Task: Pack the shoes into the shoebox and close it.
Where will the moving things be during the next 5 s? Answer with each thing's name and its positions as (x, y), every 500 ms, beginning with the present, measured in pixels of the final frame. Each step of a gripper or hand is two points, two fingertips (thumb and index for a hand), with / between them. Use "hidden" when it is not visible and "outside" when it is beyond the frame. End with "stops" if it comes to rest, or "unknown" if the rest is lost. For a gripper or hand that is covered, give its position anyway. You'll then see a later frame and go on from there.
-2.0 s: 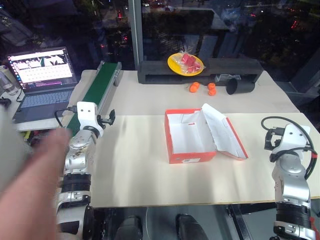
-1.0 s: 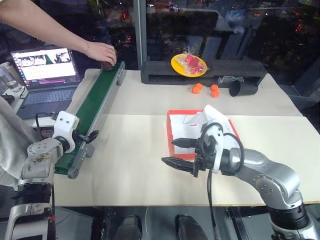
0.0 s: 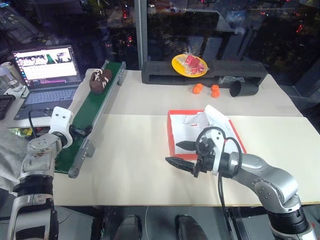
brown shoe with white laces: (101, 81) (93, 94) (85, 108) (95, 110) (119, 101) (148, 97) (177, 93) (188, 97) (201, 103) (210, 134) (208, 142)
red shoebox with hinged lid: (202, 136) (202, 136) (203, 136) (208, 138) (207, 138) (205, 137) (203, 136) (204, 136) (205, 136) (207, 135) (210, 141)
left gripper: (91, 125)/(69, 122) (86, 121)/(64, 119) (91, 123)/(70, 120) (100, 118)/(83, 114) (124, 111)/(109, 106) (152, 109)/(139, 103) (181, 107)/(169, 100) (179, 118)/(166, 108) (176, 132)/(163, 119) (179, 137)/(166, 121) (176, 135)/(162, 120)
right gripper: (165, 158)/(175, 145) (166, 158)/(177, 145) (168, 155)/(179, 142) (172, 148)/(184, 135) (174, 128)/(186, 118) (178, 108)/(188, 102) (181, 89)/(189, 86) (194, 94)/(199, 91) (208, 100)/(212, 96) (214, 128)/(216, 123) (209, 132)/(211, 127)
human hand on the left: outside outside outside (15, 103)/(25, 99) (28, 106)/(38, 103) (27, 103)/(37, 100) (26, 101)/(37, 98) outside outside outside outside

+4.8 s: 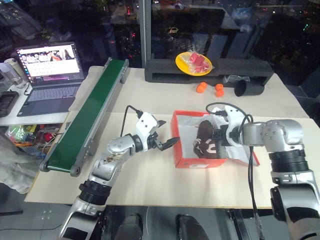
brown shoe with white laces: hidden hidden hidden (111, 57) (113, 68) (107, 79) (101, 90) (98, 97) (94, 104) (100, 107) (141, 100)
left gripper: (180, 138)/(166, 122) (170, 130)/(155, 118) (131, 124)/(113, 117) (100, 119)/(79, 117) (100, 120)/(79, 118) (98, 117)/(77, 114) (93, 111)/(73, 106) (94, 113)/(77, 108) (94, 116)/(80, 111) (103, 117)/(91, 112) (143, 112)/(133, 107)
right gripper: (210, 136)/(211, 130) (208, 128)/(210, 121) (186, 145)/(194, 134) (167, 159)/(180, 143) (164, 156)/(177, 140) (163, 155)/(177, 140) (164, 156)/(177, 140) (165, 154)/(178, 139) (165, 153)/(179, 138) (166, 146)/(180, 133) (168, 123)/(181, 117)
human hand on the left: outside outside outside (101, 65)/(110, 66) (52, 93)/(60, 88) (4, 121)/(10, 116) (13, 102)/(24, 103) (19, 100)/(33, 100) (24, 99)/(41, 97) (28, 97)/(41, 96) (26, 105)/(39, 102)

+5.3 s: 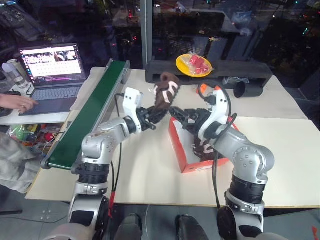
brown shoe with white laces: (165, 95) (176, 97) (178, 98) (178, 98) (178, 99) (178, 99) (180, 101) (178, 102) (181, 98) (191, 100) (187, 135)
left gripper: (167, 110)/(158, 104) (177, 114)/(169, 108) (178, 116)/(170, 109) (179, 115)/(170, 109) (179, 116)/(170, 109) (179, 116)/(170, 110) (180, 118)/(171, 112) (179, 119)/(170, 113) (179, 124)/(168, 114) (174, 134)/(165, 122) (174, 145)/(167, 131)
right gripper: (169, 109)/(182, 107) (175, 101)/(187, 100) (179, 101)/(190, 99) (182, 101)/(190, 99) (183, 100)/(191, 98) (188, 99)/(194, 95) (179, 101)/(189, 99) (178, 101)/(186, 99) (184, 97)/(190, 95) (194, 98)/(199, 95) (188, 130)/(192, 125)

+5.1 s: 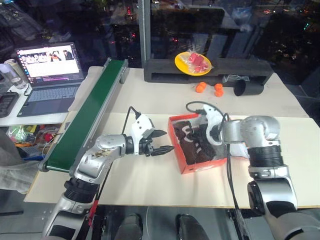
brown shoe with white laces: (204, 145) (203, 146) (202, 146) (201, 146) (202, 146) (199, 145) (198, 143) (198, 142) hidden hidden hidden
red shoebox with hinged lid: (207, 142) (207, 142) (206, 142) (206, 142) (208, 142) (204, 141) (204, 132) (200, 131) (190, 140) (192, 140) (194, 140)
left gripper: (174, 148)/(167, 133) (177, 148)/(169, 133) (179, 150)/(172, 134) (182, 151)/(175, 136) (182, 150)/(175, 135) (181, 148)/(174, 132) (181, 146)/(174, 130) (179, 145)/(171, 129) (176, 144)/(168, 129) (174, 142)/(166, 127) (171, 139)/(162, 125)
right gripper: (187, 136)/(190, 131) (201, 145)/(204, 141) (220, 156)/(223, 153) (240, 167)/(242, 164) (238, 167)/(241, 164) (238, 159)/(240, 155) (244, 127)/(247, 122) (230, 114)/(234, 110) (190, 137)/(193, 133) (192, 139)/(193, 133) (209, 140)/(206, 131)
human hand on the right: outside outside outside outside (106, 170)/(2, 167) (104, 166)/(5, 159) outside outside outside outside outside

